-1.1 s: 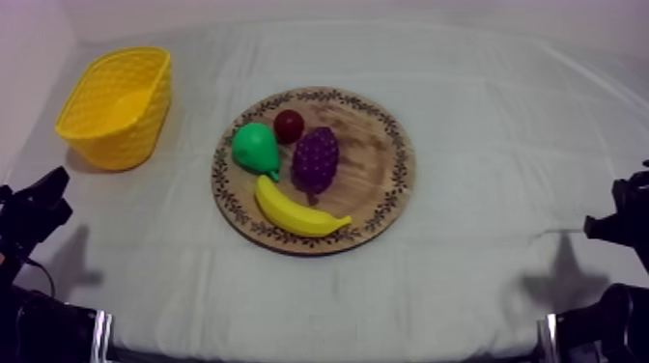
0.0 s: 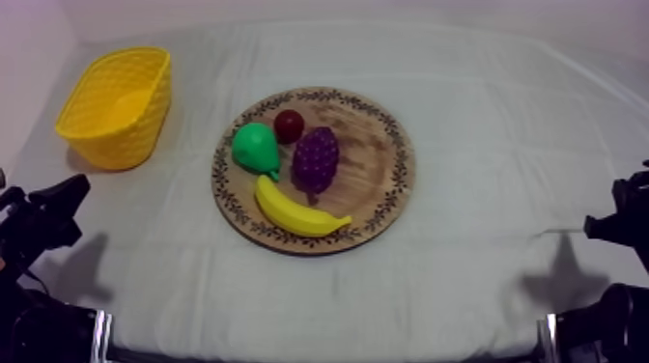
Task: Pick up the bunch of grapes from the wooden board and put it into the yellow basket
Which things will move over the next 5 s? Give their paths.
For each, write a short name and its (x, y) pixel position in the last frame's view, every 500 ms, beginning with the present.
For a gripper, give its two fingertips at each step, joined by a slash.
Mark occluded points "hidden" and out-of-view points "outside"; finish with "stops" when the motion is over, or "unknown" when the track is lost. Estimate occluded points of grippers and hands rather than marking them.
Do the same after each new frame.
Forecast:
robot's left gripper: (87, 189)/(87, 189) (87, 165)/(87, 165) (104, 105)/(104, 105) (193, 72)/(193, 72) (282, 69)/(282, 69) (299, 85)/(329, 86) (273, 98)/(344, 108) (278, 137)/(347, 151) (282, 143)/(347, 156) (282, 153)/(337, 166) (287, 150)/(331, 161)

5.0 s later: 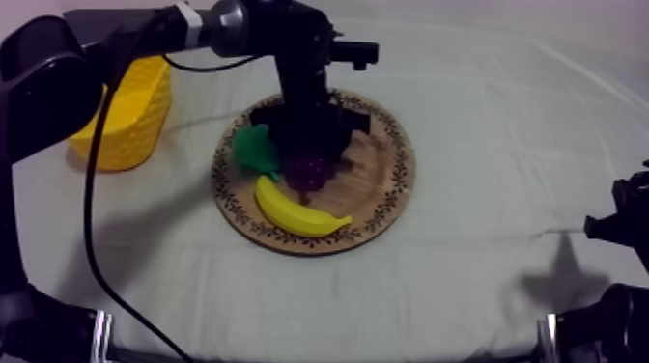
purple grape bunch: (309, 161) (295, 91) (265, 33) (176, 23) (111, 27) (108, 51) (125, 91) (131, 108) (134, 118) stops
robot's left gripper: (287, 150)/(331, 161) (285, 92)/(335, 103) (246, 33)/(296, 37) (157, 25)/(201, 22) (87, 34)/(127, 24) (92, 60)/(131, 52) (98, 94)/(142, 85) (82, 98)/(136, 85) (70, 92)/(117, 79) (56, 102)/(76, 98) (60, 138)/(61, 138)

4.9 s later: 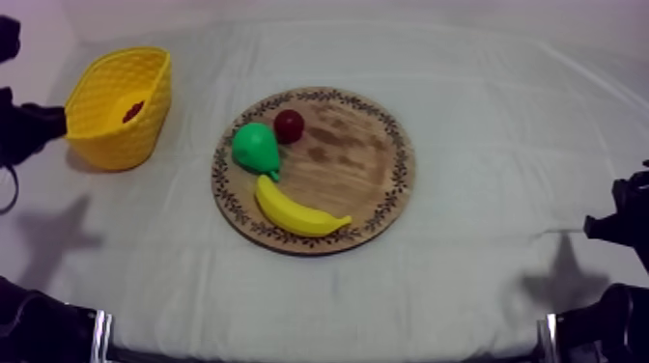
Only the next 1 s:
robot's left gripper: (60, 123)/(61, 123) (71, 184)/(71, 184) (73, 191)/(73, 191)

